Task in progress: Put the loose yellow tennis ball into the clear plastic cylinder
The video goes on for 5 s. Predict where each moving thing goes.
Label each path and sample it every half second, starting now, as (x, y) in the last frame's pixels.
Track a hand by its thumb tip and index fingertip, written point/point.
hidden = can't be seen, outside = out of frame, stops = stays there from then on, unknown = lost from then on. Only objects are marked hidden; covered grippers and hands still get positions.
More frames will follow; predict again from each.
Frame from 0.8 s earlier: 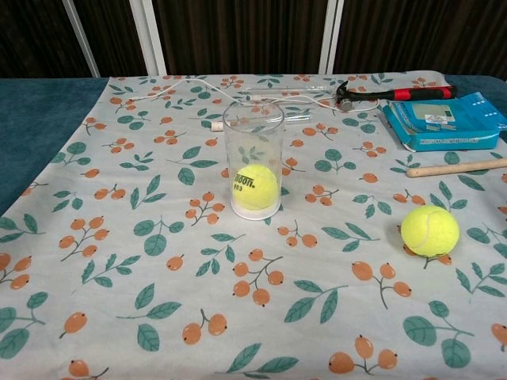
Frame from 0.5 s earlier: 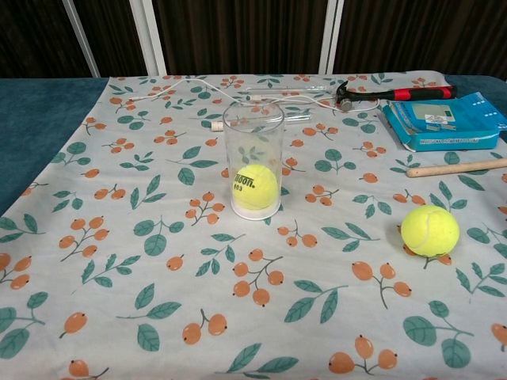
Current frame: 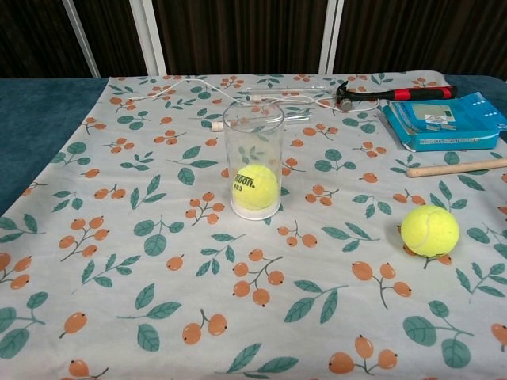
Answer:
yellow tennis ball: (430, 230) (430, 230) (430, 230) (430, 230) (431, 232) (431, 228) (433, 183) (420, 89) (342, 76) (292, 65) (261, 67)
black five-fingered robot hand: outside outside (476, 226)/(429, 149) (462, 244)/(412, 170) (443, 256)/(402, 198) (429, 249)/(402, 213) (426, 203)/(405, 168) (412, 109)/(392, 72) (334, 95)/(314, 61) (282, 83)/(264, 49) (250, 84)/(233, 50)

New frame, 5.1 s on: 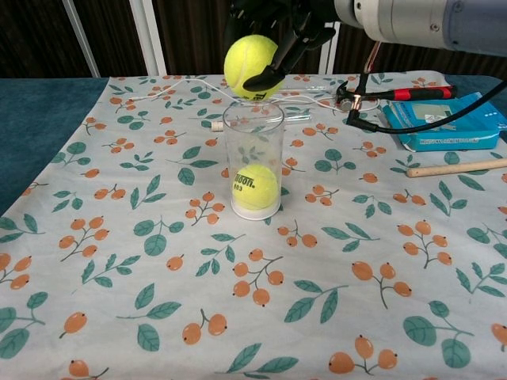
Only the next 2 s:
yellow tennis ball: (255, 68) (250, 117) (253, 151) stops
black five-fingered robot hand: (244, 85)/(227, 51) (249, 104)/(226, 69) (259, 79)/(231, 30) (411, 39)/(384, 0) outside

